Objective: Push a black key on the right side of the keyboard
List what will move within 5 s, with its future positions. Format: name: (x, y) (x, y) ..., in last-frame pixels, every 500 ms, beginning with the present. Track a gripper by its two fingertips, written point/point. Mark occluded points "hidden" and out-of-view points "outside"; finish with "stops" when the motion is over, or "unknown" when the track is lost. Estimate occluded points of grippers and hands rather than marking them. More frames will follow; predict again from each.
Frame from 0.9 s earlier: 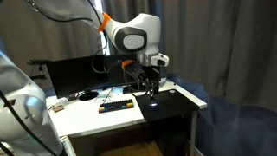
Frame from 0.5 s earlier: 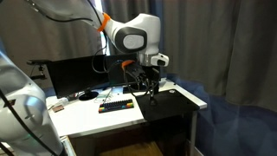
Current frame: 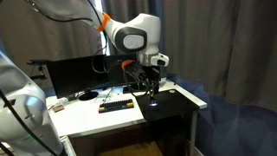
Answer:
gripper: (151, 99)/(142, 90) (142, 95)/(132, 88) (129, 94)/(118, 90) (127, 91)/(116, 89) (128, 90)/(117, 89) (129, 91)/(119, 91) (128, 93)/(124, 93) (128, 95)/(127, 95) (127, 98)/(127, 98) (129, 99)/(129, 99) (131, 100)/(130, 100)

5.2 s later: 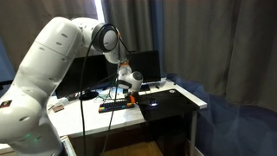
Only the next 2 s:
gripper: (131, 100)/(131, 100) (131, 100)/(131, 100) (131, 91)/(128, 92) (126, 94)/(117, 93) (121, 89)/(109, 87)

